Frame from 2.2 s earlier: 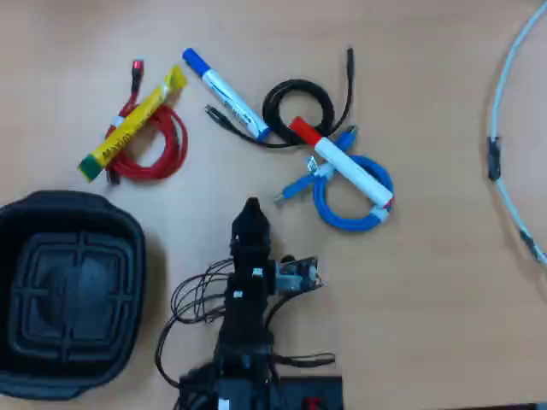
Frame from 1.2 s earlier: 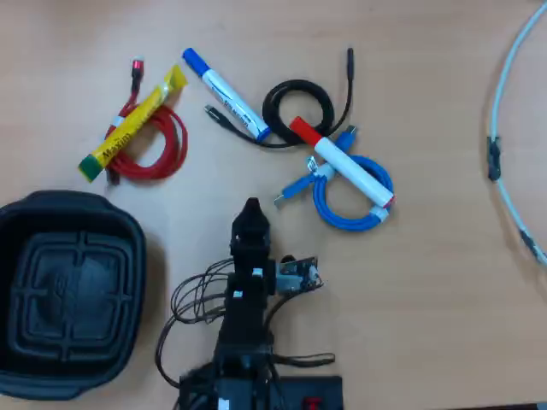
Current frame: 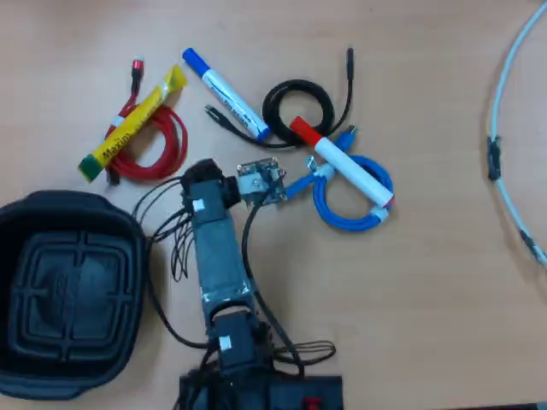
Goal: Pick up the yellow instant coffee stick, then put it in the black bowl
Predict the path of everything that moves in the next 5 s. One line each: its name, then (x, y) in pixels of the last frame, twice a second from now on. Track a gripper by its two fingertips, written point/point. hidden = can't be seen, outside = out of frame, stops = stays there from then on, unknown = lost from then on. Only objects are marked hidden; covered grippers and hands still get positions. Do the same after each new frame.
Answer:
gripper: (195, 170)/(211, 194) (138, 149)/(167, 162) (93, 122)/(124, 135) (100, 126)/(127, 142) (98, 122)/(125, 137) (99, 119)/(124, 136) (100, 119)/(124, 136) (99, 118)/(123, 135) (120, 130)/(120, 130) (119, 130)/(119, 130) (117, 146)/(117, 146)

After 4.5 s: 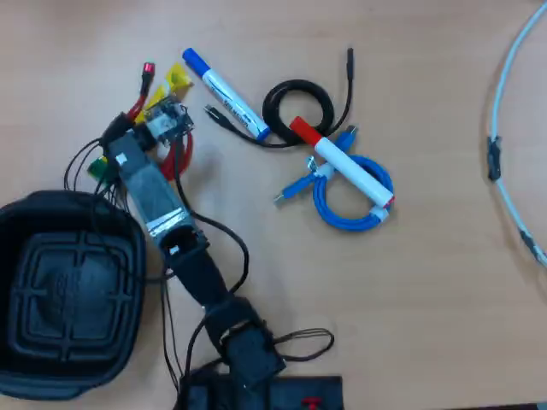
yellow instant coffee stick: (138, 124) (133, 135) (122, 148) (93, 170) (62, 208) (46, 256) (48, 287) (56, 310) (66, 323) stops
black bowl: (64, 295) (63, 302) stops
gripper: (119, 130)/(119, 130) (117, 146)/(117, 146) (109, 148)/(109, 148) (88, 163)/(88, 163) (44, 226)/(44, 226) (27, 272)/(27, 272) (20, 299)/(20, 299) (30, 322)/(30, 322) (50, 332)/(50, 332) (52, 331)/(52, 331) (42, 327)/(55, 331)

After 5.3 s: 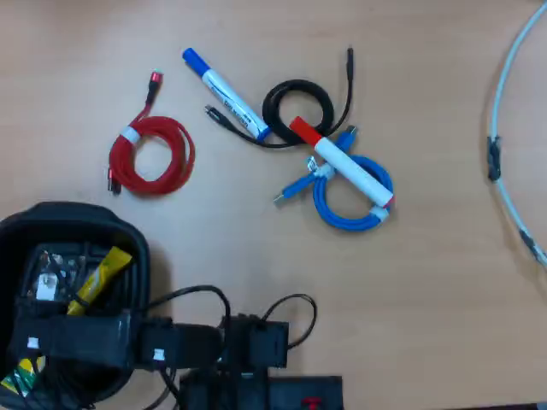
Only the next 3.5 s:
gripper: (29, 319)/(75, 332) (33, 313)/(85, 330) (22, 280)/(83, 301) (101, 203)/(147, 240) (201, 217)/(222, 262) (249, 219)/(247, 264) (249, 229)/(247, 271) (249, 228)/(247, 270)

